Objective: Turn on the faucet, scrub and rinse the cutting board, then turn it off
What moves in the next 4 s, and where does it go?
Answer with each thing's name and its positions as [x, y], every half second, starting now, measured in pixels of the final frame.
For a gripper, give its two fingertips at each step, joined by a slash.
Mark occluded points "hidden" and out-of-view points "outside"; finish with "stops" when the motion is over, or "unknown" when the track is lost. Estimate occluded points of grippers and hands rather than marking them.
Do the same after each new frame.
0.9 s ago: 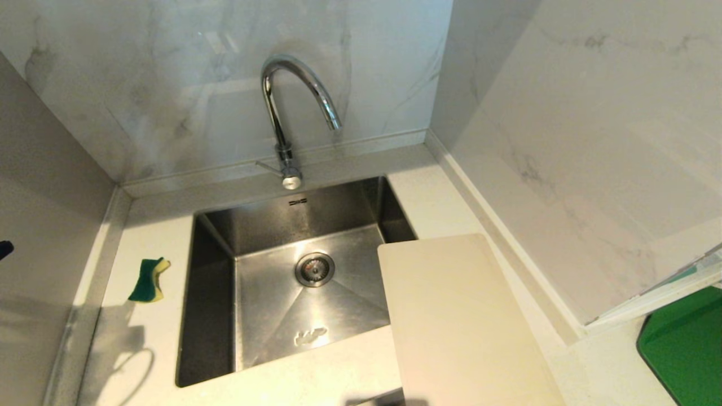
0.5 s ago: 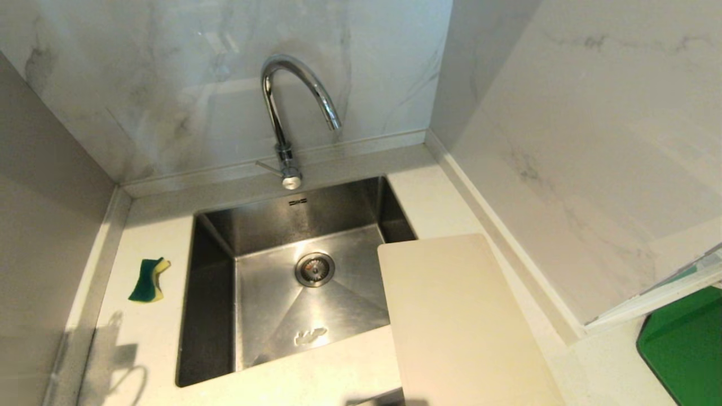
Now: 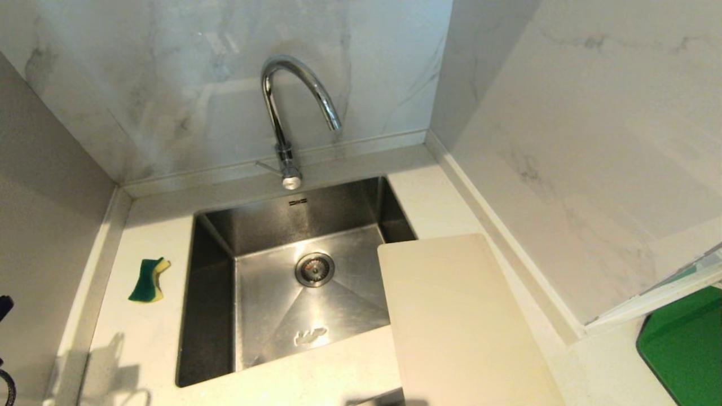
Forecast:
robot's left gripper: [2, 311]/[4, 310] outside outside outside outside outside stops

